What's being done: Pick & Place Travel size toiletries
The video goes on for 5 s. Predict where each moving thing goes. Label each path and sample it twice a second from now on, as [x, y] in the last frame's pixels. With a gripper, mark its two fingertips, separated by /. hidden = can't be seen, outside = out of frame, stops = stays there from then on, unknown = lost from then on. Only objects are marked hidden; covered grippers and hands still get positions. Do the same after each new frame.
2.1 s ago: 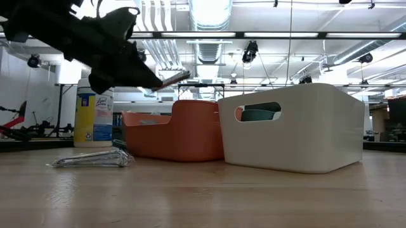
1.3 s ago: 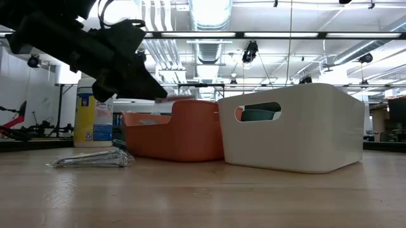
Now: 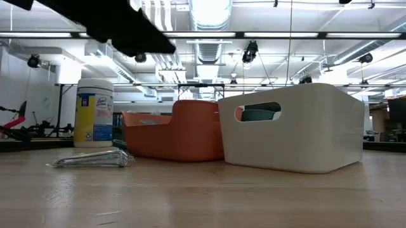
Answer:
plastic-wrapped metal nail clipper: [93, 159] [93, 159] [93, 159] [93, 159] [94, 159] [98, 154] [112, 132] [137, 91] [167, 41] [174, 37] [172, 68]
black robot gripper: [175, 50]/[167, 51] [148, 72]/[145, 59] [113, 100]/[113, 74] [98, 130]/[93, 112] [96, 155]/[90, 152] [93, 162]/[102, 154] [108, 137]/[115, 131] [135, 96]/[139, 90] [167, 44]/[166, 40] [176, 39]/[173, 37] [176, 69]/[173, 67]

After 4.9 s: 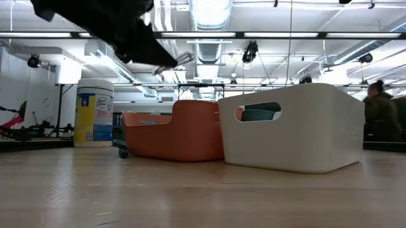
plastic-wrapped metal nail clipper: [173, 64] [169, 85] [174, 98] [179, 103] hidden hidden hidden hidden hidden hidden hidden
black robot gripper: [176, 65]/[174, 63] [172, 86]/[170, 84] [176, 99]/[173, 98] [183, 101]/[178, 101] [188, 88]/[182, 91] [179, 69]/[177, 68] [137, 52]/[142, 35] [95, 68]/[103, 41] [52, 105]/[60, 74] [9, 141]/[18, 107] [0, 149]/[12, 114]

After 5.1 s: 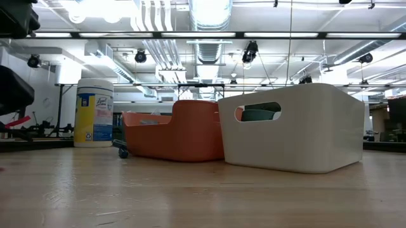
small white tube with red end: [0, 170] [48, 51] [121, 1] [159, 40] [185, 58] [200, 59] [200, 64] [223, 77] hidden hidden hidden
black robot gripper: [0, 149]/[13, 114] [30, 49]/[51, 37] [117, 0]/[124, 0] [164, 37]/[159, 35] [190, 56]/[185, 54] [204, 57]/[199, 55] [205, 61]/[200, 60] [224, 76]/[219, 74] [223, 79]/[215, 78] [216, 69]/[208, 69] [156, 76]/[160, 67]

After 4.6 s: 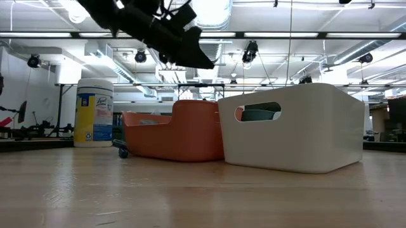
white and red toothpaste box: hidden hidden hidden hidden hidden hidden [10, 135] [57, 89] [145, 55] [196, 55] hidden
black robot gripper: [214, 67]/[207, 67] [142, 78]/[149, 68] [69, 90]/[91, 68] [10, 107]/[39, 76] [4, 139]/[15, 116] [0, 157]/[0, 140] [1, 143]/[6, 127] [37, 104]/[49, 87] [130, 70]/[134, 59] [187, 66]/[187, 62] [206, 77]/[202, 74]

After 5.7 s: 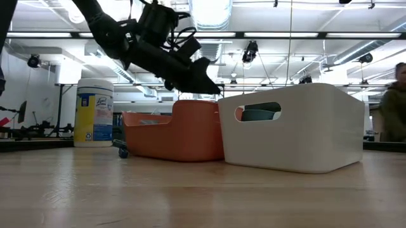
black robot gripper: [220, 92]/[211, 92] [191, 84]/[185, 87] [161, 75]/[159, 82] [140, 96]/[138, 85] [139, 95]/[137, 84] [140, 93]/[138, 83] [127, 103]/[124, 87] [42, 133]/[66, 117] [5, 132]/[23, 113] [0, 151]/[5, 132] [0, 161]/[0, 144]

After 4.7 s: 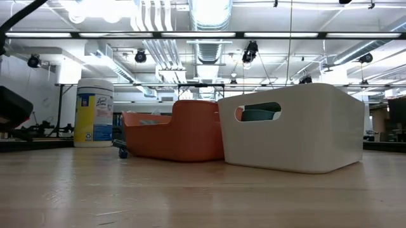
white and red toothpaste tube: hidden hidden hidden hidden [185, 17] [202, 12] [214, 36] [238, 68] [241, 84] hidden hidden
black robot gripper: [0, 161]/[0, 142] [0, 161]/[0, 146] [0, 114]/[6, 101] [90, 68]/[91, 60] [180, 22]/[175, 19] [214, 4]/[208, 5] [227, 30]/[221, 29] [249, 64]/[243, 62] [251, 81]/[245, 80] [236, 73]/[231, 74] [219, 60]/[214, 65]

